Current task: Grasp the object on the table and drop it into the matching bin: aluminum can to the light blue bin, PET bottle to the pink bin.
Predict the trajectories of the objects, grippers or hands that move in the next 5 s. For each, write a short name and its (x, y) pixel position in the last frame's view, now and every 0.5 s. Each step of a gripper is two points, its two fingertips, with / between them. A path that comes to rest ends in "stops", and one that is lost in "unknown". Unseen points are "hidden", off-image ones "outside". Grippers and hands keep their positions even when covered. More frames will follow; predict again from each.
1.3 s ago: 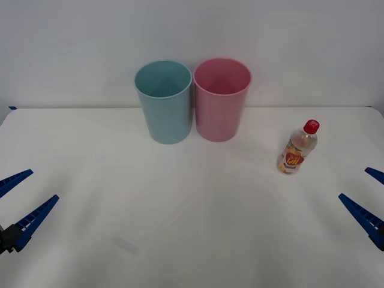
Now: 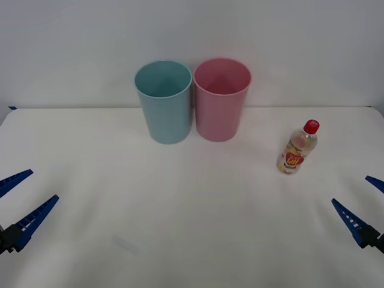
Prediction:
PET bottle with red cap: (298, 149) (298, 149) (298, 149) (298, 149) (298, 149) (298, 149) (297, 149) (295, 146) (299, 138) (303, 126) (297, 99)
robot's right gripper: (337, 201)/(368, 180) (321, 195)/(352, 178) (303, 183)/(334, 169) (292, 175)/(322, 161) (284, 164)/(311, 152) (273, 155)/(300, 144) (279, 152)/(295, 145) (282, 149)/(288, 146) (285, 140)/(292, 137) (286, 132)/(293, 128) (281, 105)/(287, 102)

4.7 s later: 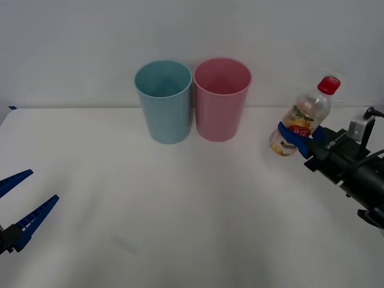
PET bottle with red cap: (302, 118) (292, 82) (271, 57) (254, 44) (240, 38) (229, 70) (223, 113) stops
robot's right gripper: (284, 123)/(291, 119) (274, 88)/(281, 84) (255, 61)/(262, 57) (232, 46)/(238, 43) (221, 42)/(228, 39) (216, 46)/(234, 36) (217, 55)/(244, 40) (241, 78)/(269, 60) (273, 105)/(300, 83) (308, 137)/(338, 111) (333, 168)/(361, 142)

